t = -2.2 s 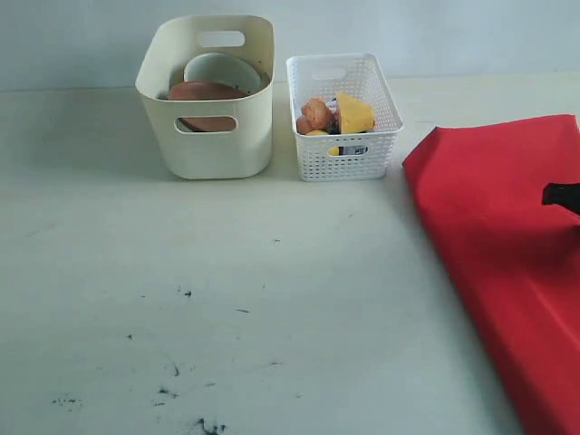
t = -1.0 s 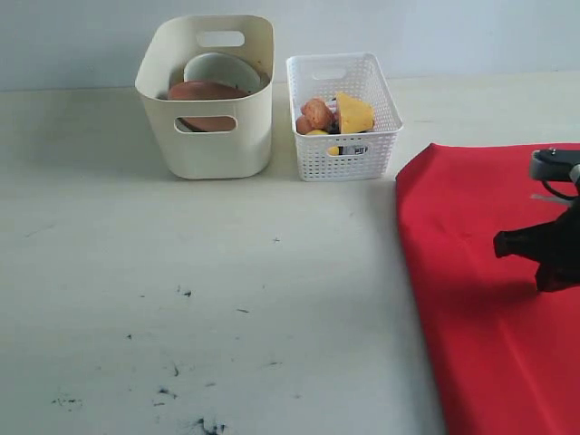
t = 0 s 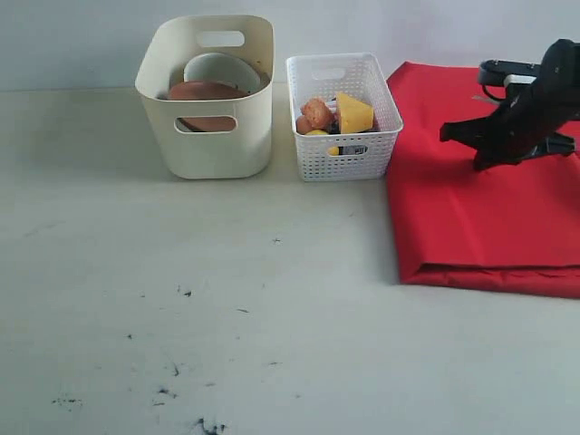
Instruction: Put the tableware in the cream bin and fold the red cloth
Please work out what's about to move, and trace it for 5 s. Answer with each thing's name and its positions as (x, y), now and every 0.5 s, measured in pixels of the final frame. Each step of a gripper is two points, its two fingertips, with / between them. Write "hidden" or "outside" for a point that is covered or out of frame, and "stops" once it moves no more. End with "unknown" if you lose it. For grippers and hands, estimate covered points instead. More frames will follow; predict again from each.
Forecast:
red cloth: (488, 180) (484, 150) (484, 153) stops
robot's left gripper: outside outside outside outside outside outside outside outside outside outside/(13, 137) outside
robot's right gripper: (476, 181)/(476, 181) (464, 151)/(465, 151) (481, 118)/(481, 118) outside outside outside outside outside stops

